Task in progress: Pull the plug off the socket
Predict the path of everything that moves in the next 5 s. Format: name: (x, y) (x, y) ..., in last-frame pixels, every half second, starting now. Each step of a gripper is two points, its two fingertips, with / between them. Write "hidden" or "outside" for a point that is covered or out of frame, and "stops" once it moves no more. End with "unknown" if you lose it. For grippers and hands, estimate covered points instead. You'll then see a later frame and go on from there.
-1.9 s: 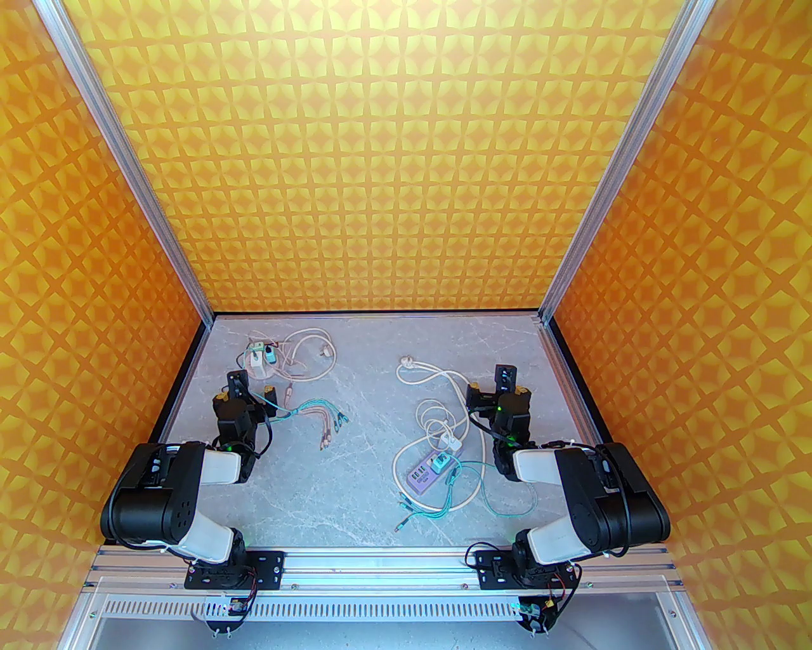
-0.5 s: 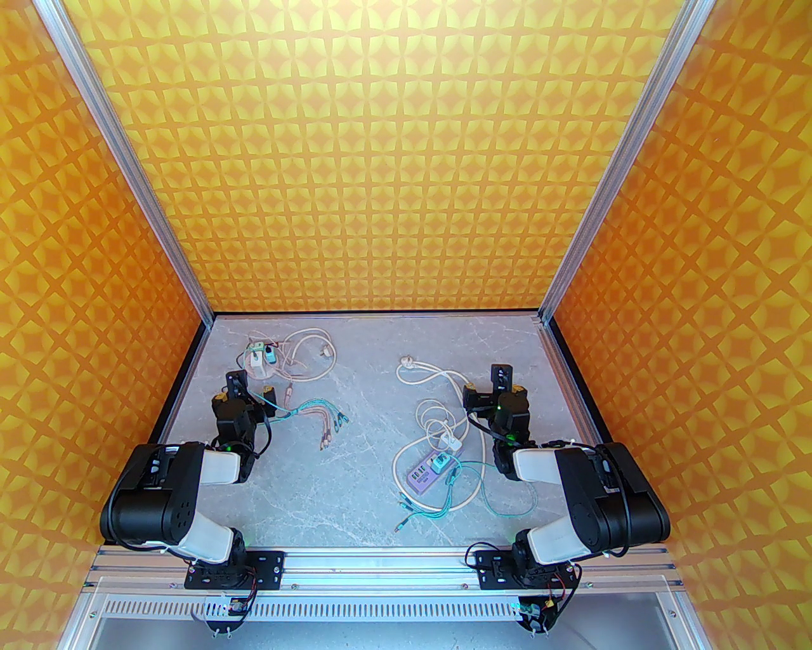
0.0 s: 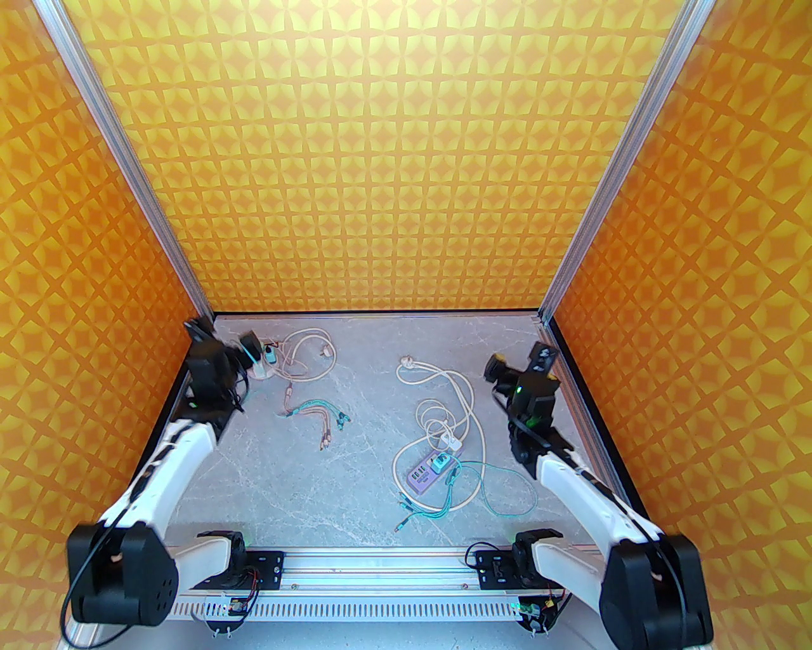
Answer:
teal multi-head cable: (287, 389) (292, 401) (294, 412) (297, 413) (302, 406) (301, 406) (300, 406) (302, 399) (306, 386) (310, 373) (285, 406)
left gripper: (216, 349)/(256, 340) (251, 387)/(291, 383) (254, 398)/(289, 395) (263, 392)/(296, 389) (277, 375)/(308, 372) (276, 376)/(308, 373) (276, 377)/(307, 374) (271, 384)/(303, 381) (262, 395)/(296, 393) (254, 407)/(289, 404) (241, 406)/(283, 398)
right gripper: (494, 359)/(534, 375) (481, 366)/(520, 378) (465, 379)/(502, 392) (414, 394)/(441, 406) (337, 409)/(350, 421) (320, 414)/(332, 426) (303, 418)/(313, 431) (300, 414)/(309, 426) (308, 404)/(315, 414) (315, 394)/(321, 402) (309, 399)/(330, 403)

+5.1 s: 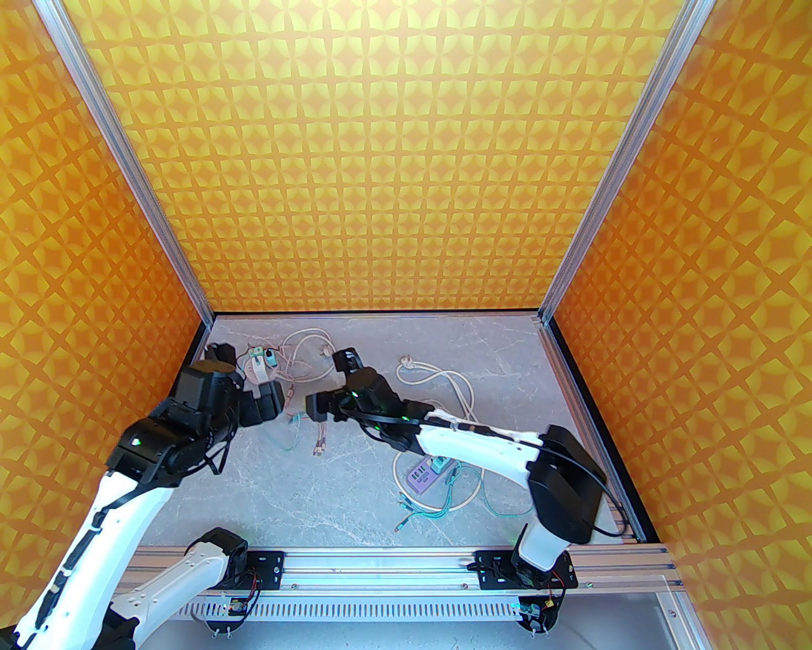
left gripper: (237, 404)/(282, 395) (282, 395)/(322, 394) (343, 439)/(378, 449) (390, 460)/(417, 475) (412, 462)/(433, 477) (427, 459)/(444, 474) (437, 458)/(450, 471) stops
right gripper: (306, 402)/(332, 405) (362, 395)/(395, 397) (407, 432)/(444, 432) (453, 436)/(487, 442) (463, 439)/(496, 449) (466, 442)/(496, 456) (464, 445)/(492, 461) (459, 446)/(481, 461) (455, 446)/(472, 459) (454, 446)/(467, 458) (454, 444)/(466, 457)

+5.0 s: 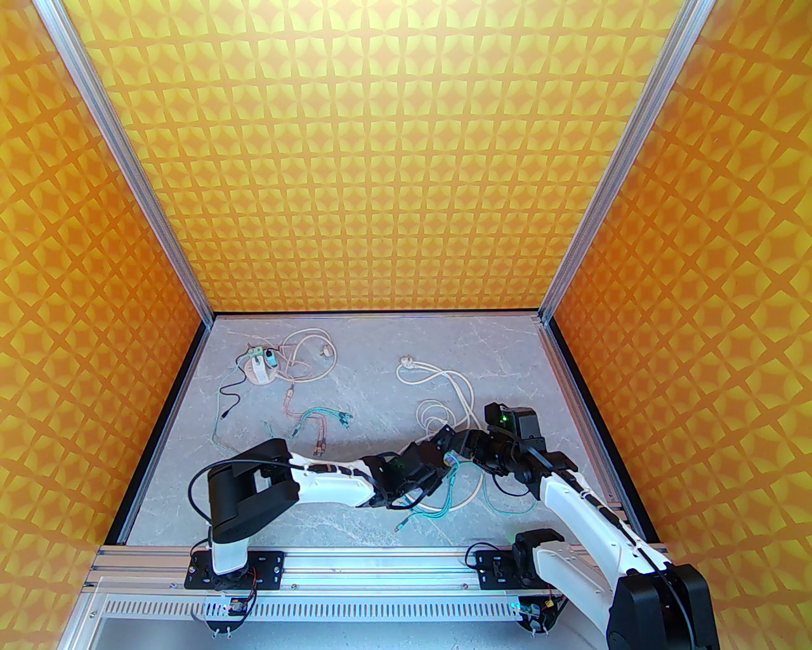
teal charger plug: (445, 461) (445, 453) (437, 445) (462, 422) (487, 409) (497, 409) stops
left gripper: (438, 456)/(448, 467) (436, 449)/(447, 461) (430, 441)/(440, 452) (455, 418)/(465, 428) (477, 403)/(490, 416) (483, 399)/(500, 418) (458, 419)/(478, 437) (434, 440)/(456, 457) (413, 458)/(438, 474) (411, 464)/(435, 480) (406, 470)/(430, 486)
right gripper: (454, 444)/(466, 457) (454, 444)/(466, 457) (462, 428)/(486, 443) (492, 424)/(520, 446) (511, 432)/(539, 458) (515, 443)/(542, 470) (495, 441)/(524, 461) (474, 439)/(506, 452) (458, 437)/(491, 445) (455, 437)/(488, 445) (450, 437)/(483, 443)

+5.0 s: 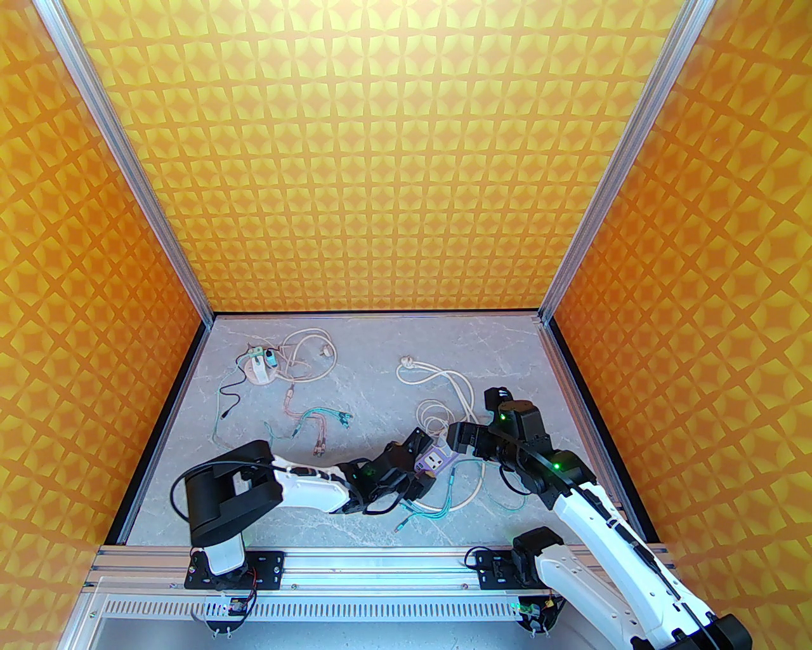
white charger plug: (448, 443) (448, 443) (443, 439) (434, 433) stops
purple power strip: (429, 465) (430, 466) (424, 464) (414, 460) stops
left gripper: (406, 470)/(430, 486) (408, 472)/(427, 488) (403, 469)/(420, 485) (393, 463)/(410, 480) (393, 463)/(409, 479) (392, 462)/(409, 479) (392, 462)/(409, 479) (396, 461)/(412, 477) (395, 460)/(413, 478) (393, 459)/(416, 479) (397, 452)/(413, 463)
right gripper: (450, 437)/(483, 443) (449, 437)/(482, 443) (442, 440)/(474, 444) (433, 444)/(462, 447) (429, 442)/(453, 442) (425, 440)/(445, 436) stops

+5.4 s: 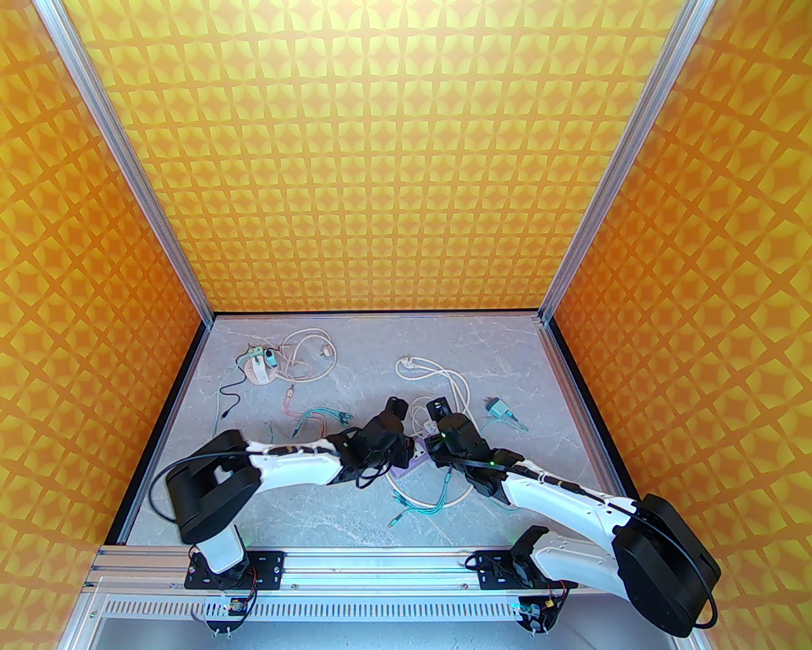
white charger plug: (433, 428) (433, 428) (439, 417) (447, 404) (464, 390) hidden (491, 373) (490, 375) (491, 376) hidden (500, 377)
purple power strip: (415, 453) (415, 453) (415, 453) (416, 452) (416, 452) (416, 452) (416, 452) (416, 452) (426, 456) (434, 465) (434, 465)
left gripper: (401, 446)/(411, 449) (410, 447)/(418, 450) (413, 447)/(420, 451) (413, 447)/(421, 451) (407, 438)/(423, 441) (370, 429)/(402, 435) (355, 433)/(391, 439) (360, 451)/(391, 458) (396, 462)/(424, 470) (391, 432)/(421, 439) (297, 385)/(329, 385)
right gripper: (425, 435)/(443, 432) (425, 435)/(443, 432) (430, 425)/(448, 422) (437, 413)/(455, 410) (453, 395)/(471, 394) (473, 371)/(491, 377) (482, 367)/(499, 375) (477, 357)/(505, 371) (469, 355)/(501, 371) (448, 378)/(482, 390) (408, 404)/(441, 407)

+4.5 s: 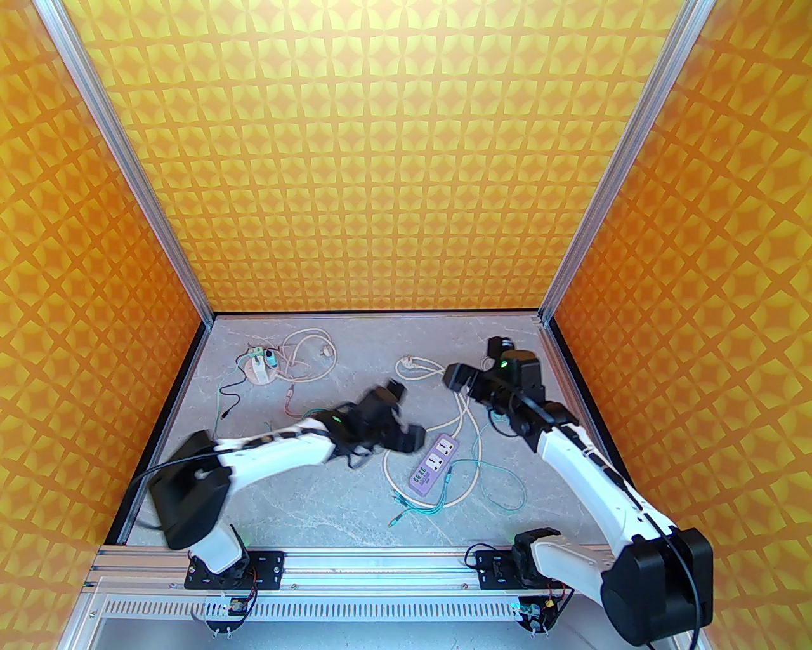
round pink socket with plugs: (260, 366) (260, 366) (260, 366) (260, 366) hidden (337, 380) (348, 388) (365, 402) (372, 408) stops
teal multi-head cable: (272, 429) (272, 429) (272, 429) (272, 429) (272, 429) (284, 423) (300, 417) (314, 415) stops
left gripper: (391, 432)/(421, 439) (297, 385)/(329, 385) (245, 376)/(275, 373) (247, 373)/(273, 369) (250, 370)/(275, 367) (295, 377)/(319, 377) (332, 390)/(355, 393) (346, 403)/(368, 409) (347, 410)/(365, 415) (352, 413)/(368, 418) (357, 414)/(372, 419)
right gripper: (448, 378)/(482, 390) (408, 404)/(441, 407) (395, 409)/(429, 411) (395, 410)/(429, 412) (396, 411)/(430, 413) (403, 413)/(438, 415) (402, 414)/(436, 416) (394, 414)/(426, 415) (382, 407)/(410, 408) (378, 405)/(401, 406) (382, 393)/(404, 394)

